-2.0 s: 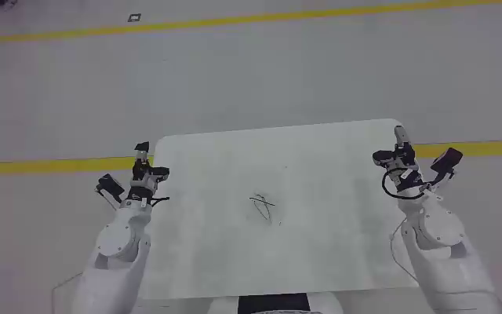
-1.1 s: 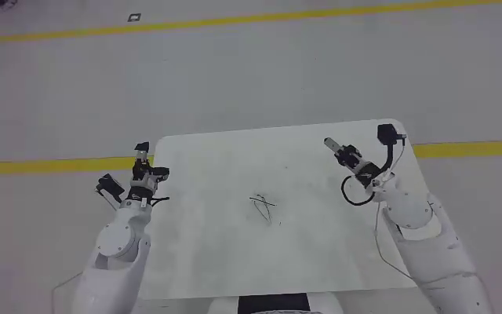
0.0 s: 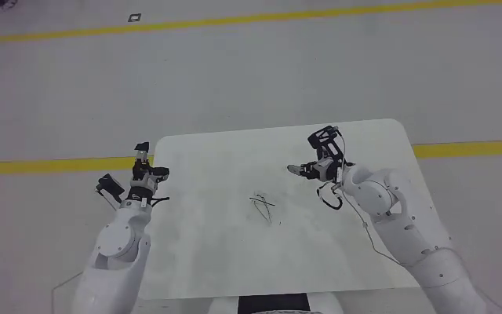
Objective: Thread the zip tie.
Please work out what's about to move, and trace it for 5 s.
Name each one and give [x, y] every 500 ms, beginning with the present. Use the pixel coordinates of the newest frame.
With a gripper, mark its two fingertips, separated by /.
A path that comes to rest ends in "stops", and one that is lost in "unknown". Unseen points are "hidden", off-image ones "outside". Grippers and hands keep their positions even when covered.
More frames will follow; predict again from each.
right gripper: [289, 167]/[308, 173] [281, 175]/[299, 178] [274, 184]/[290, 183] [256, 205]/[274, 199] [256, 217]/[272, 207] [250, 216]/[266, 206] [247, 222]/[263, 210] [243, 226]/[258, 213] [244, 226]/[258, 213] [247, 218]/[257, 211] [254, 207]/[258, 208]

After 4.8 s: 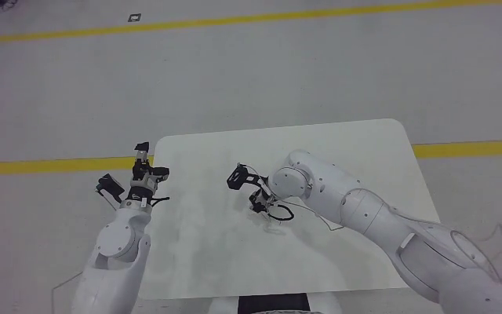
black zip tie: [262, 201] [262, 201] [261, 201] [260, 202] [249, 189] [239, 177] [229, 164] [223, 150] [218, 137] stops
right gripper: [253, 209]/[257, 209] [256, 205]/[258, 206] [255, 203]/[258, 205] [255, 202]/[257, 203] [246, 186]/[248, 188] [236, 170]/[238, 173] [227, 155]/[229, 158] [221, 139]/[223, 143] [217, 128]/[218, 131] stops

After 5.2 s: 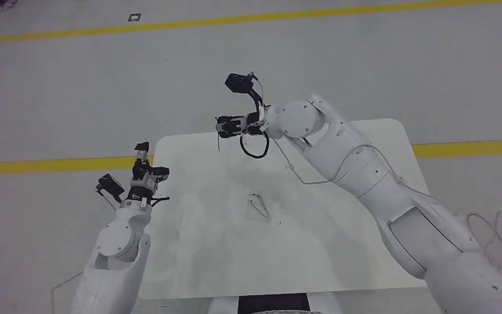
left gripper: [143, 144]/[166, 171] [143, 144]/[166, 171] [148, 145]/[164, 168] [172, 148]/[154, 154] [200, 159]/[166, 148] [220, 166]/[180, 144] [222, 161]/[183, 140] [226, 158]/[188, 137] [226, 156]/[188, 136] [224, 154]/[191, 135] [223, 149]/[198, 136]
right gripper: [217, 126]/[218, 129] [219, 122]/[220, 125] [221, 118]/[222, 122] [223, 117]/[224, 121] [221, 118]/[223, 122] [218, 121]/[220, 125] [217, 122]/[219, 126] [217, 120]/[219, 124] [218, 121]/[219, 125] stops

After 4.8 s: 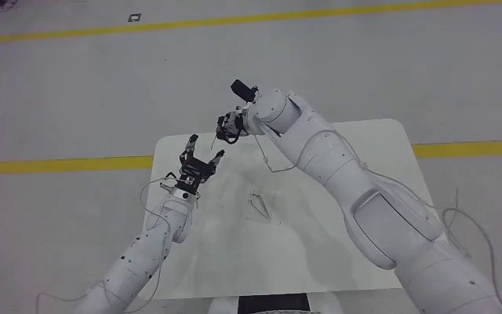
black zip tie: [217, 136] [217, 136] [217, 136] [217, 136] [217, 136] [217, 136] [215, 137] [208, 137] [197, 141] [191, 143] [184, 149]
left gripper: [224, 151]/[195, 135] [222, 148]/[202, 137] [220, 145]/[209, 139] [218, 143]/[211, 139] [217, 141]/[213, 139] [216, 141]/[213, 139] [215, 141]/[212, 139] [205, 141]/[201, 140] [193, 146]/[189, 144] [188, 147]/[184, 146] [179, 153]/[179, 154]
right gripper: [219, 125]/[220, 129] [219, 125]/[220, 129] [219, 125]/[220, 129] [219, 125]/[220, 129] [219, 125]/[220, 129] [219, 125]/[220, 129] [211, 124]/[227, 135] [204, 122]/[235, 142] [203, 121]/[236, 143] [203, 121]/[234, 145] [206, 122]/[227, 150]

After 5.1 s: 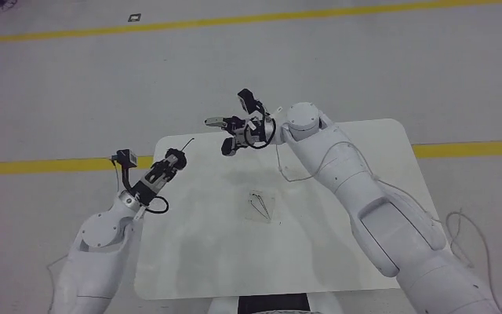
black zip tie: [182, 150] [185, 160] [187, 165] [186, 170] [185, 172] [186, 173] [187, 173] [187, 173] [187, 173] stops
left gripper: [177, 154]/[178, 156] [179, 162]/[181, 166] [180, 168]/[182, 172] [178, 172]/[180, 177] [177, 174]/[179, 179] [179, 176]/[180, 180] [179, 176]/[180, 181] [179, 176]/[180, 181] [177, 174]/[182, 182] [172, 170]/[187, 184] [167, 165]/[193, 187]
right gripper: [206, 122]/[225, 151] [213, 124]/[221, 157] [210, 130]/[216, 163] [211, 134]/[212, 169] [210, 143]/[210, 170] [206, 155]/[208, 169] [205, 160]/[207, 171] [203, 162]/[206, 173] [200, 163]/[203, 173] [200, 165]/[202, 173] [199, 167]/[201, 173]

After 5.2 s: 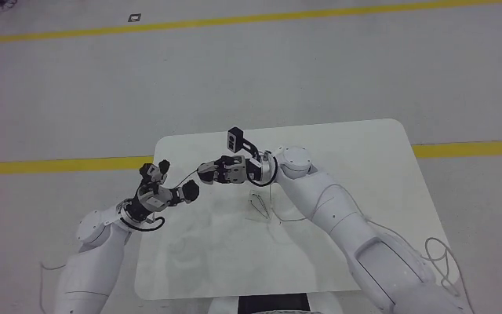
black zip tie: [187, 177] [188, 180] [191, 183] [190, 184] [189, 185] [189, 186] [188, 186] [186, 186] [185, 186] [177, 185] [170, 184]
left gripper: [166, 163]/[195, 188] [165, 162]/[195, 188] [184, 172]/[194, 184] [188, 178]/[192, 185] [189, 180]/[192, 187] [189, 181]/[193, 187] [190, 182]/[192, 188] [189, 181]/[191, 187] [188, 180]/[190, 186] [180, 178]/[183, 184] [173, 176]/[176, 182]
right gripper: [198, 168]/[201, 173] [200, 172]/[202, 177] [202, 177]/[205, 182] [201, 178]/[204, 183] [200, 180]/[203, 185] [199, 181]/[202, 186] [199, 181]/[202, 187] [200, 175]/[207, 187] [202, 165]/[215, 188] [206, 159]/[220, 185] [210, 155]/[223, 182]

